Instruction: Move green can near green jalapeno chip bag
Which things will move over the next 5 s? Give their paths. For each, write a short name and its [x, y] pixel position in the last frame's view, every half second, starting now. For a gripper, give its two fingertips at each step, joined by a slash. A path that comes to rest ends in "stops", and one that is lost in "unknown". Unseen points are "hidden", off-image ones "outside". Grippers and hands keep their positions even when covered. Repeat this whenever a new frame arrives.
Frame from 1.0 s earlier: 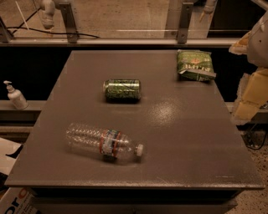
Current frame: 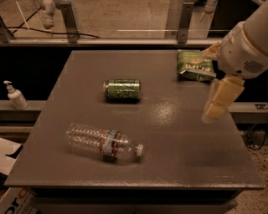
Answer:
green can: [122, 90] [122, 90] [122, 90] [122, 90] [122, 90] [122, 90] [121, 90] [120, 90] [124, 87] [142, 82] [163, 77]
robot gripper: [206, 120]/[201, 55] [178, 120]/[172, 60] [151, 119]/[146, 61] [135, 115]/[133, 61] [126, 113]/[127, 65] [126, 117]/[127, 71] [126, 113]/[127, 77] [127, 106]/[128, 81] [132, 102]/[135, 79] [149, 96]/[153, 74] [170, 90]/[174, 69]

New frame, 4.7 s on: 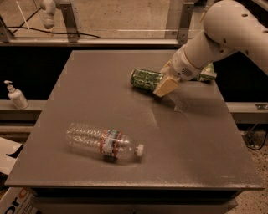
green can: [149, 81] [171, 75] [187, 71] [196, 70] [196, 76] [188, 82] [185, 84] [185, 83] [189, 82] [193, 78] [193, 77]
green jalapeno chip bag: [196, 65] [197, 63] [198, 61] [201, 60] stops
robot gripper: [156, 94]/[160, 73] [177, 88]/[182, 68] [193, 84]/[199, 64] [202, 84]/[209, 63] [201, 89]/[208, 68] [195, 96]/[202, 74] [192, 98]/[198, 77] [193, 99]/[198, 76] [198, 102]/[204, 72] [203, 103]/[213, 64] [205, 102]/[215, 62]

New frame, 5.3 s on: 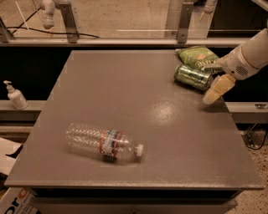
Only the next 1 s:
robot gripper: [206, 102]/[216, 62] [218, 102]/[230, 62] [227, 104]/[240, 64]

